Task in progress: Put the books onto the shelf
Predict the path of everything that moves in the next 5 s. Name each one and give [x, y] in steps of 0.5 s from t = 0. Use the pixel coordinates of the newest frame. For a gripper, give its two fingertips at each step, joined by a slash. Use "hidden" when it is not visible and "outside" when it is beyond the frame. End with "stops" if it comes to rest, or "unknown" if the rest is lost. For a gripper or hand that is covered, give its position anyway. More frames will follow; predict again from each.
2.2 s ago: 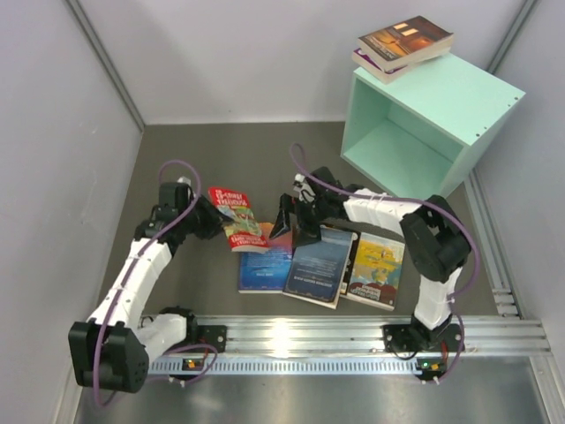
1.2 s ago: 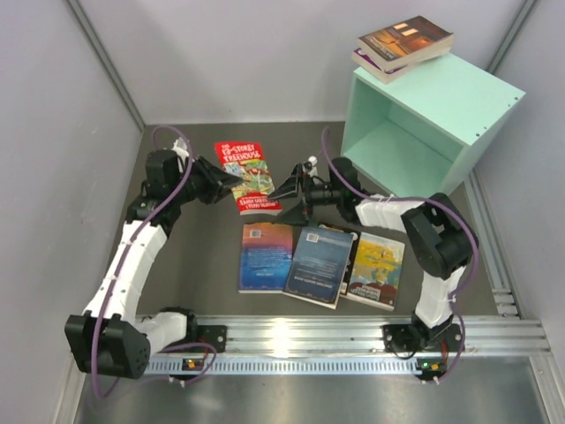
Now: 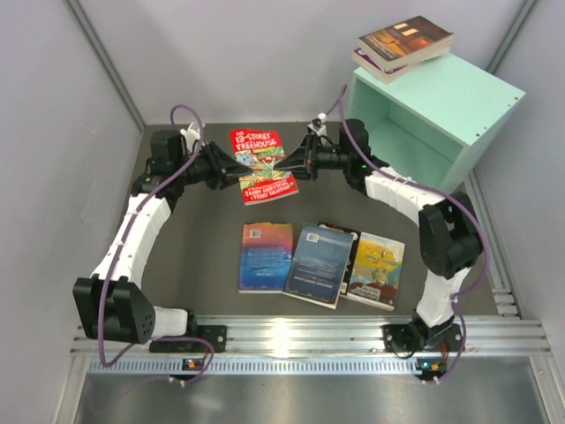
red Treehouse book: [263, 166] [274, 166] [321, 118] [445, 77] [459, 88] [472, 99] [478, 105] stops
dark blue book: [318, 266] [318, 266] [318, 266] [318, 266] [318, 266] [318, 266] [318, 266] [318, 266] [318, 266] [318, 256] [318, 246]
robot's left gripper: [250, 175]/[252, 172] [256, 183]/[259, 180] [237, 163]/[254, 151] [230, 176]/[249, 161] [231, 191]/[250, 176] [233, 194]/[251, 180] [234, 196]/[252, 181] [233, 212]/[252, 197] [276, 255]/[301, 249] [297, 269]/[322, 267] [307, 270]/[312, 270]
robot's right gripper: [273, 170]/[274, 172] [280, 183]/[281, 184] [341, 107]/[342, 109] [456, 98]/[458, 100] [468, 112]/[469, 115] [482, 93]/[498, 124] [487, 113]/[509, 142] [391, 161]/[423, 174] [335, 233]/[365, 237] [327, 260]/[354, 266] [328, 258]/[354, 266]

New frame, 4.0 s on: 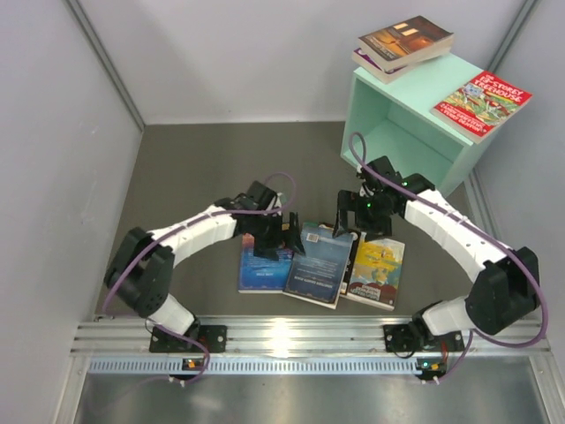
dark blue book: [318, 266] [318, 256] [318, 245] [319, 235] [324, 201] [330, 167] [333, 160] [335, 158] [340, 155] [394, 104] [482, 63]
black book: [333, 258] [331, 253] [329, 249] [327, 244] stops
robot's left gripper: [278, 258]/[304, 253] [298, 270]/[322, 268] [307, 270]/[312, 269] [308, 235]/[313, 233] [315, 199]/[318, 197] [316, 167]/[317, 164] [316, 162]/[318, 158] [314, 162]/[317, 159] [313, 170]/[316, 168] [264, 157]/[282, 146] [255, 175]/[273, 164]
robot's right gripper: [335, 236]/[365, 239] [326, 260]/[353, 266] [328, 258]/[355, 265] [344, 213]/[365, 225] [340, 193]/[355, 208] [341, 172]/[344, 190] [343, 159]/[342, 162] [341, 160]/[342, 161] [339, 171]/[340, 172] [389, 99]/[391, 101] [487, 71]/[488, 76]

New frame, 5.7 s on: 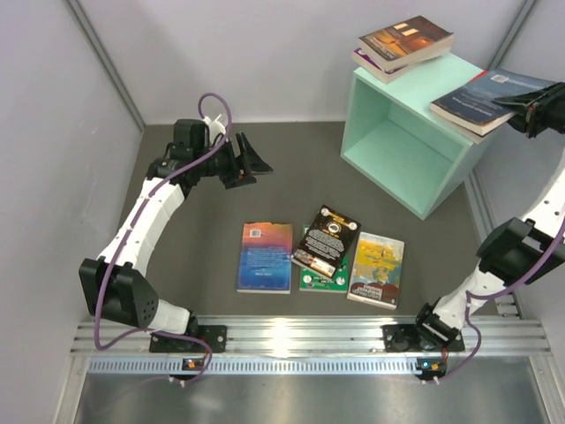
dark blue book: [491, 100] [486, 106] [502, 114] [500, 115] [498, 114] [485, 106] [481, 103] [487, 108] stops
robot's left gripper: [256, 179]/[272, 170] [256, 183]/[271, 173] [256, 183]/[271, 173] [257, 184]/[272, 174] [257, 184]/[272, 174] [256, 184]/[271, 174] [254, 183]/[269, 173] [258, 184]/[275, 173] [286, 192]/[307, 186] [282, 206]/[303, 200] [277, 214]/[298, 209]
robot's right gripper: [494, 103]/[493, 107] [498, 85]/[494, 119] [512, 97]/[514, 132] [504, 102]/[511, 135] [505, 116]/[513, 136] [491, 105]/[496, 119] [489, 90]/[503, 122] [513, 112]/[533, 144] [479, 109]/[506, 138] [536, 115]/[536, 115] [535, 130]/[535, 131]

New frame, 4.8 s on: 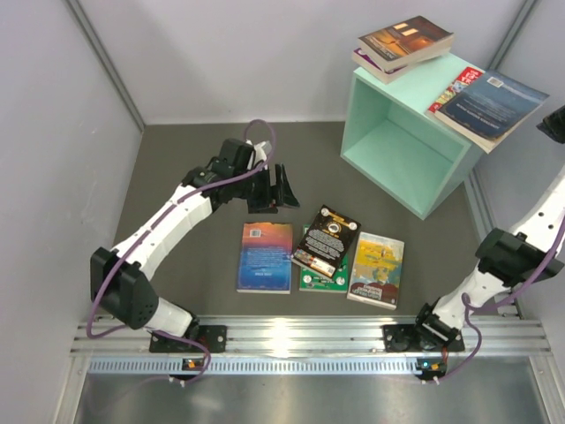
black book: [326, 242] [326, 242] [326, 242] [326, 242] [326, 242] [321, 238] [316, 234] [324, 190] [331, 171] [333, 160] [415, 94]
robot's left gripper: [278, 211]/[299, 206] [274, 212]/[295, 206] [272, 211]/[292, 205] [277, 222]/[299, 217] [294, 247]/[319, 248] [309, 253]/[313, 253] [299, 244]/[304, 244] [306, 201]/[310, 201] [319, 189]/[321, 188] [324, 182]/[325, 181] [295, 173]/[309, 165]
robot's right gripper: [542, 126]/[542, 127] [512, 132]/[512, 133] [510, 119]/[510, 120] [518, 131]/[528, 143] [455, 187]/[479, 211] [438, 187]/[462, 208] [403, 179]/[426, 198] [359, 182]/[379, 195] [351, 165]/[372, 178] [340, 159]/[342, 160] [384, 102]/[387, 104]

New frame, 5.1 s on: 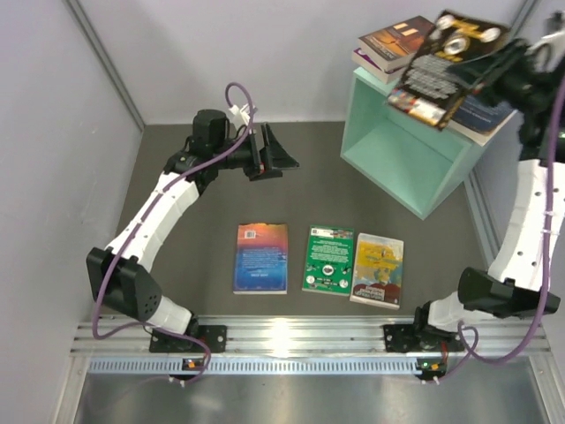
black book: [448, 70] [497, 60] [489, 77] [495, 87] [500, 97] [498, 98] [495, 98] stops
robot's left gripper: [283, 174]/[299, 165] [276, 190]/[293, 183] [273, 197]/[290, 190] [274, 197]/[291, 190] [275, 197]/[292, 189] [276, 198]/[292, 189] [277, 197]/[293, 188] [278, 200]/[297, 193] [255, 234]/[284, 235] [253, 246]/[282, 253] [259, 252]/[288, 258]
robot's right gripper: [443, 70]/[446, 73] [501, 59]/[502, 63] [494, 76]/[494, 80] [497, 75]/[496, 100] [505, 74]/[510, 107] [490, 78]/[508, 108] [498, 94]/[527, 120] [497, 86]/[533, 111] [406, 161]/[441, 173] [381, 185]/[415, 194] [379, 195]/[412, 202]

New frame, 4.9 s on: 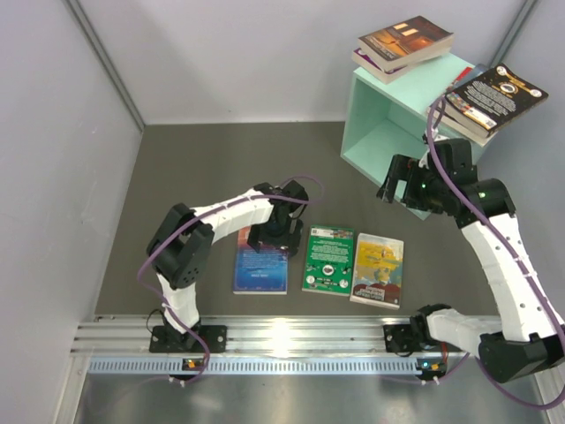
blue and orange book: [261, 259] [261, 259] [261, 259] [261, 259] [260, 261] [256, 259] [256, 259] [259, 256] [263, 251] [256, 251] [250, 252]
robot's left gripper: [259, 251]/[288, 257] [259, 253]/[285, 261] [259, 255]/[285, 263] [259, 255]/[284, 264] [266, 256]/[286, 263] [238, 225]/[268, 225] [218, 260]/[247, 253] [237, 277]/[261, 265] [249, 275]/[265, 254] [243, 194]/[254, 177] [225, 226]/[245, 210]
robot's right gripper: [379, 194]/[413, 201] [379, 199]/[413, 205] [379, 202]/[413, 208] [380, 204]/[414, 210] [377, 202]/[410, 208] [341, 200]/[364, 204] [283, 227]/[302, 236] [263, 244]/[284, 254] [257, 228]/[276, 237] [263, 254]/[276, 259] [270, 239]/[292, 248]

